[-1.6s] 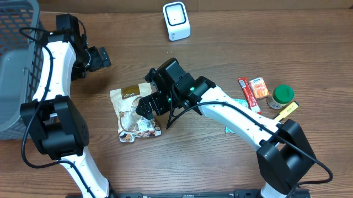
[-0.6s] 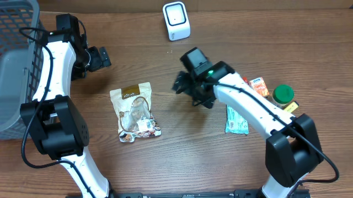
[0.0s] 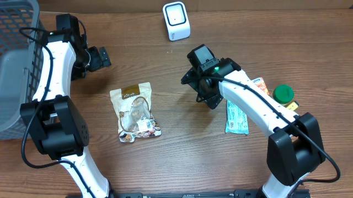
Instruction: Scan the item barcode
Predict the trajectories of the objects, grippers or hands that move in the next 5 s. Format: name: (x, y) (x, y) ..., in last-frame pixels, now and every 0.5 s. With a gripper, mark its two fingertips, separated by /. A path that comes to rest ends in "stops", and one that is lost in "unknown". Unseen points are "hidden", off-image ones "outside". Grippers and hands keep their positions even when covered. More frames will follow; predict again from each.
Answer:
beige and brown snack pouch: (135, 112) (135, 112) (135, 112) (135, 112) (135, 112) (135, 112) (144, 111) (154, 109) (164, 108) (171, 106) (171, 106)
robot's right gripper: (188, 83)/(208, 100) (194, 84)/(213, 102) (186, 97)/(210, 90) (184, 91)/(206, 78) (148, 90)/(167, 77) (135, 103)/(158, 92) (135, 111)/(154, 102) (137, 110)/(155, 102) (170, 101)/(189, 101) (199, 98)/(214, 102) (198, 122)/(206, 125)

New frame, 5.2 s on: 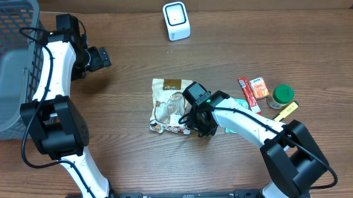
robot's right gripper: (193, 127)/(200, 130) (165, 130)/(175, 134) (147, 128)/(163, 132) (154, 128)/(170, 132) (137, 112)/(155, 116) (157, 105)/(175, 105) (182, 91)/(203, 89) (180, 90)/(201, 83) (172, 101)/(192, 91) (177, 109)/(196, 104) (177, 108)/(197, 108)

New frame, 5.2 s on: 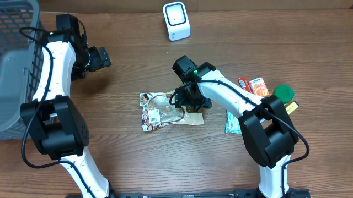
beige and brown snack pouch: (170, 111) (170, 112) (171, 103) (172, 84) (166, 54) (161, 16) hidden (189, 2) (194, 2) (189, 3) (185, 5)
robot's right gripper: (181, 105)/(200, 105) (178, 110)/(194, 109) (192, 101)/(193, 101) (192, 85)/(193, 85) (189, 71)/(189, 71) outside outside outside outside (193, 0)/outside (185, 3)/(186, 3)

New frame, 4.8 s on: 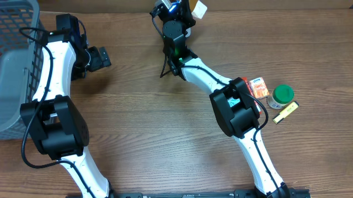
beige and brown snack pouch: (185, 4) (185, 5) (184, 4) (182, 8) (179, 13) (179, 13) (181, 8) (208, 83) (224, 99) (216, 94) (216, 94)
robot's right gripper: (186, 3)/(187, 2) (186, 4)/(186, 4) (183, 4)/(183, 4) (181, 8)/(181, 7) (178, 13)/(179, 12) (177, 15)/(177, 15) (197, 5)/(198, 4) (224, 72)/(225, 72) (235, 88)/(243, 86) (227, 85)/(252, 79) (226, 85)/(251, 80)

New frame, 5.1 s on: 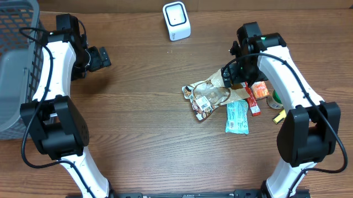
robot's right gripper: (226, 85)/(251, 80) (226, 85)/(251, 80) (226, 85)/(251, 80) (226, 85)/(251, 80) (223, 84)/(247, 79) (228, 72)/(253, 69) (263, 86)/(301, 75) (277, 106)/(317, 93) (279, 104)/(320, 93) stops

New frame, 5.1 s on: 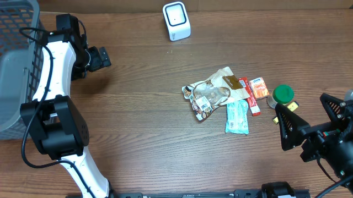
robot's right gripper: (279, 105)/(321, 95) (279, 105)/(321, 95) (279, 105)/(321, 95) (280, 105)/(322, 95) (285, 122)/(331, 111) (267, 115)/(308, 104) (249, 111)/(282, 102) (240, 116)/(269, 108) stops

